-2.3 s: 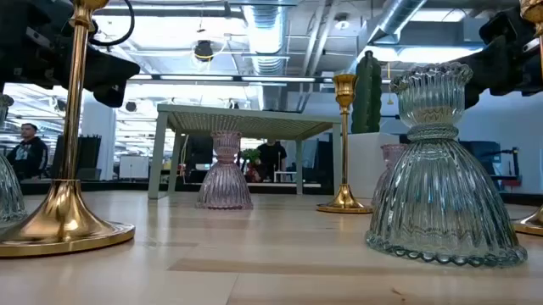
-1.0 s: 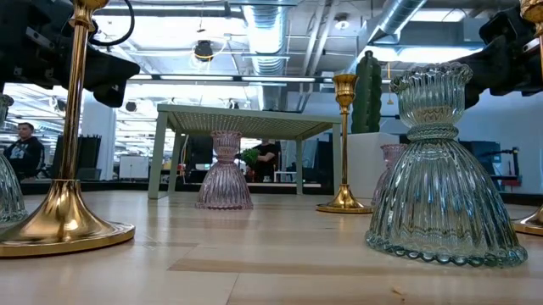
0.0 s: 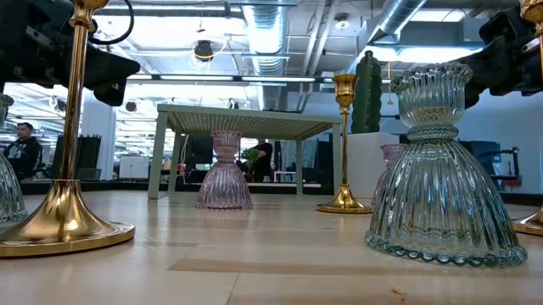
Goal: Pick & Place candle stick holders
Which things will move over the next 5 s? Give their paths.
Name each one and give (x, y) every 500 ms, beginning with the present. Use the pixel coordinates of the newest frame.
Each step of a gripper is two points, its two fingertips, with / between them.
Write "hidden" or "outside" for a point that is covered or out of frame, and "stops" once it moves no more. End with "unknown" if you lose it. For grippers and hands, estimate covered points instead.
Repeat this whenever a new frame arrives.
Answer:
left gripper: (139, 67)/(135, 69) (126, 73)/(120, 56) (111, 80)/(64, 71) (86, 94)/(40, 89) (62, 108)/(15, 108) (48, 117)/(0, 119) (52, 119)/(0, 121) (55, 121)/(0, 123) (58, 123)/(0, 124) (56, 126)/(0, 128) (39, 132)/(0, 136)
right gripper: (434, 68)/(438, 72) (440, 69)/(444, 75) (446, 75)/(454, 78) stops

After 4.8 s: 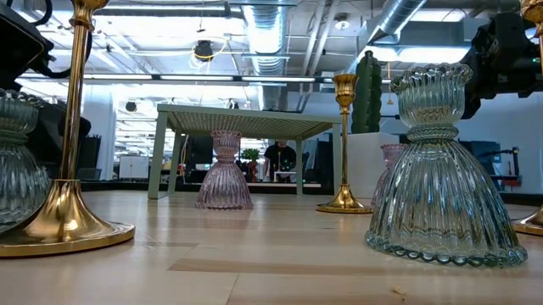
clear ribbed glass candle holder: (13, 162) (12, 160) (29, 146) (59, 124) (90, 111) (117, 78) (150, 75) (185, 81) (197, 94) (200, 100) (202, 102)
left gripper: (49, 129)/(0, 132) (36, 131)/(2, 134) (54, 119)/(39, 125) (88, 103)/(99, 110) (115, 90)/(129, 103) (142, 60)/(150, 75) (164, 62)/(175, 70) (185, 73)/(201, 73) (190, 90)/(211, 91) (192, 100)/(211, 104) (194, 103)/(216, 105)

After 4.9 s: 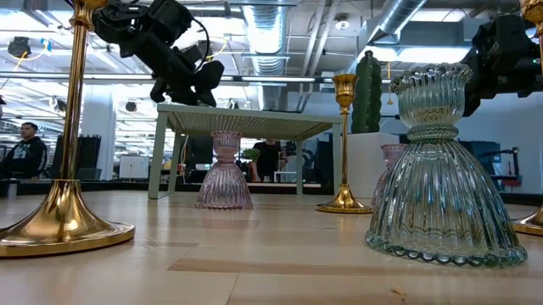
left gripper: (194, 103)/(216, 105) (194, 103)/(216, 105) (196, 101)/(221, 99) (186, 82)/(203, 72) (179, 59)/(179, 35) (157, 48)/(129, 17) (131, 51)/(81, 25) (109, 82)/(55, 73) (106, 96)/(50, 92) (112, 90)/(57, 84) (117, 88)/(64, 80)

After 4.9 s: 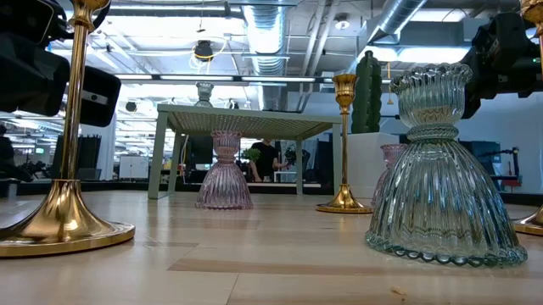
tall brass candlestick: (70, 140) (70, 140) (70, 140) (70, 140) (70, 140) (70, 140) (70, 140) (73, 139) (109, 135) (150, 115) (205, 51)
left gripper: (116, 86)/(63, 77) (119, 95)/(71, 90) (122, 105)/(79, 104) (131, 115)/(90, 122) (133, 134)/(58, 146) (130, 128)/(12, 130) (128, 133)/(19, 130) (115, 150)/(53, 152) (129, 158)/(107, 163) (160, 143)/(153, 147) (207, 72)/(215, 76)
right gripper: (448, 75)/(456, 80) (448, 75)/(456, 80) (448, 75)/(456, 80) (448, 75)/(456, 80) (448, 75)/(456, 80) (448, 75)/(456, 80) (448, 75)/(456, 80) (448, 75)/(456, 80) (448, 75)/(456, 80) (443, 73)/(450, 76) (420, 58)/(423, 58)

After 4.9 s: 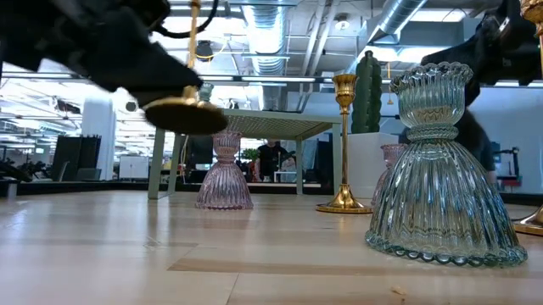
tall brass candlestick: (191, 56) (260, 33) (267, 33) (273, 32) (275, 34) (275, 35) (280, 41) (286, 48) (291, 54) (279, 75) (269, 80)
left gripper: (193, 78)/(202, 83) (261, 47)/(268, 48) (268, 48)/(275, 49) (275, 49)/(281, 50) (277, 52)/(283, 53) (277, 53)/(283, 53) (264, 47)/(270, 47) (246, 40)/(253, 39) (209, 9)/(218, 6) outside outside
right gripper: (422, 61)/(425, 61) (414, 47)/(417, 45) (358, 34)/(360, 29) (302, 21)/(304, 14) (272, 27)/(272, 10) (264, 21)/(263, 12) (270, 26)/(269, 21) (279, 36)/(278, 31) (286, 44)/(284, 41) (275, 65)/(273, 63) (264, 71)/(262, 69)

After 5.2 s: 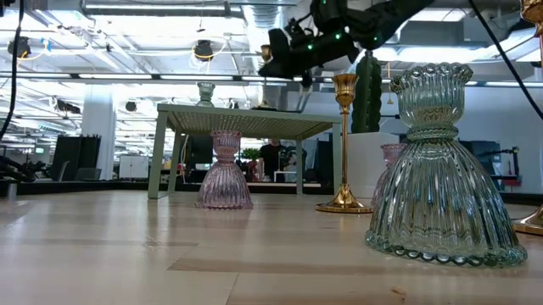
tall brass candlestick: (266, 82) (274, 89) (261, 78) (247, 84) (247, 88) (250, 90) stops
right gripper: (260, 74)/(258, 71) (268, 86)/(266, 83) (257, 68)/(255, 65) (242, 77)/(240, 74) (240, 84)/(238, 81) (242, 88)/(239, 86) (256, 82)/(249, 80) (293, 79)/(285, 69) (347, 75)/(340, 66) (402, 70)/(395, 63) (439, 101)/(431, 94)

